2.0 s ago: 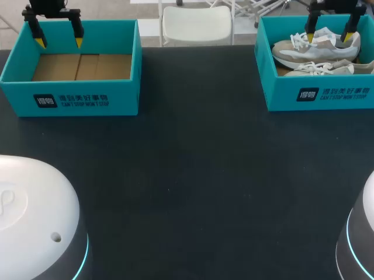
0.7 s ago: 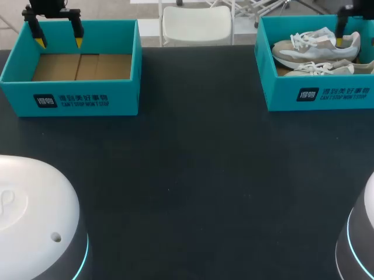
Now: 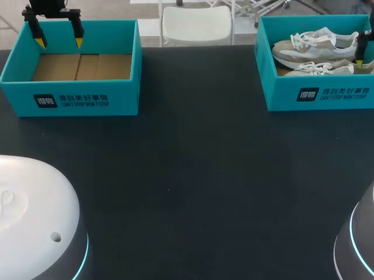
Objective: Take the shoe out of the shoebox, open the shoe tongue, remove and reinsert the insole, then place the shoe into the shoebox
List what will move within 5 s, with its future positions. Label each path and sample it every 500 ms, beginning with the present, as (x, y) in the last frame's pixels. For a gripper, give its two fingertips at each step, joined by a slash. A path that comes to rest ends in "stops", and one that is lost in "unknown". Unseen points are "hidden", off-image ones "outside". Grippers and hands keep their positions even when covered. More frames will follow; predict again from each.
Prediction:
white and beige sneaker: (331, 78) (331, 78) (333, 72) (336, 58) (334, 43) (328, 30) (323, 19) (320, 19) (304, 32) (282, 62) (259, 100)
robot's right gripper: (360, 69)/outside (369, 75)/outside outside outside outside outside outside outside (370, 21)/(373, 20) (340, 67)/(344, 66) (317, 114)/(321, 114)

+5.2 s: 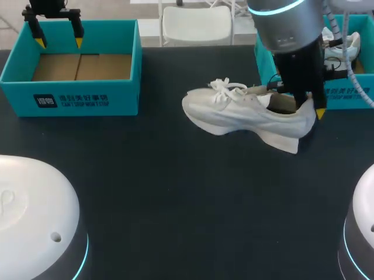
white and beige sneaker: (250, 115) (241, 124) (230, 139) (212, 169) (204, 171) (202, 170) (201, 174) stops
robot's right gripper: (312, 120)/(316, 120) (310, 119)/(314, 119) (284, 149)/(287, 148) (267, 171)/(270, 170) (257, 171)/(260, 170) (255, 174)/(258, 174) (244, 175)/(262, 172) (238, 172)/(271, 161) (243, 172)/(274, 156) (247, 171)/(267, 147) (260, 173)/(264, 146)

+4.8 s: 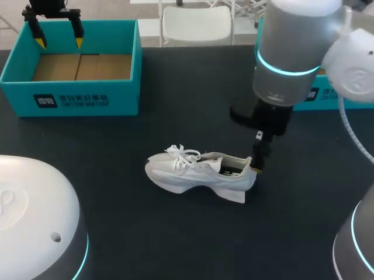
robot's right gripper: (256, 172)/(266, 146) (270, 171)/(269, 144) (292, 178)/(287, 150) (306, 180)/(298, 152) (312, 189)/(305, 160) (312, 189)/(305, 161) (308, 195)/(303, 166) (304, 195)/(300, 168) (304, 193)/(301, 165) (279, 190)/(284, 165) (260, 190)/(270, 166)

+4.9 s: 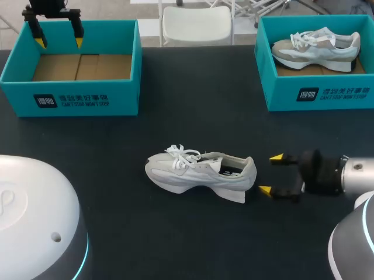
white and beige sneaker: (201, 174) (201, 174) (201, 174) (201, 174) (201, 174) (199, 176) (209, 180) (211, 182) stops
robot's left gripper: (48, 49)/(78, 49) (48, 49)/(78, 49) (48, 49)/(78, 49) (48, 49)/(78, 49) (48, 49)/(78, 49) (48, 49)/(78, 49) (48, 49)/(78, 49) (48, 49)/(78, 49) (48, 49)/(78, 49) (50, 50)/(80, 48) (77, 65)/(108, 57)
robot's right gripper: (261, 190)/(270, 166) (257, 197)/(269, 173) (250, 198)/(264, 176) (238, 194)/(252, 172) (227, 195)/(239, 173) (223, 195)/(232, 174) (239, 194)/(242, 171) (241, 196)/(242, 173) stops

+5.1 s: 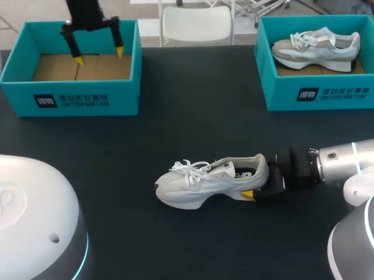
robot's left gripper: (87, 67)/(117, 59) (106, 73)/(137, 65) (127, 88)/(159, 80) (154, 119)/(188, 110) (165, 136)/(199, 126) (171, 165)/(207, 156) (177, 177)/(211, 170) (194, 171)/(227, 165) (206, 173)/(239, 170) (200, 176)/(231, 177) (196, 173)/(220, 175)

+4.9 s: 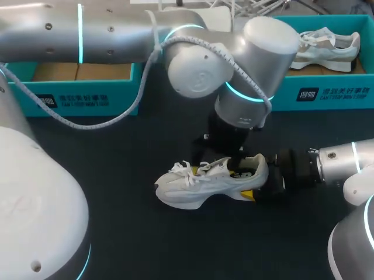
robot's left gripper: (195, 174)/(223, 177) (199, 176)/(203, 176) (176, 177)/(177, 176) (162, 194)/(165, 194) (152, 196)/(177, 186) (158, 177)/(194, 175) (162, 155)/(197, 168) (181, 146)/(203, 170) (218, 151)/(220, 161) (234, 173)/(234, 174) (229, 182)/(229, 183)

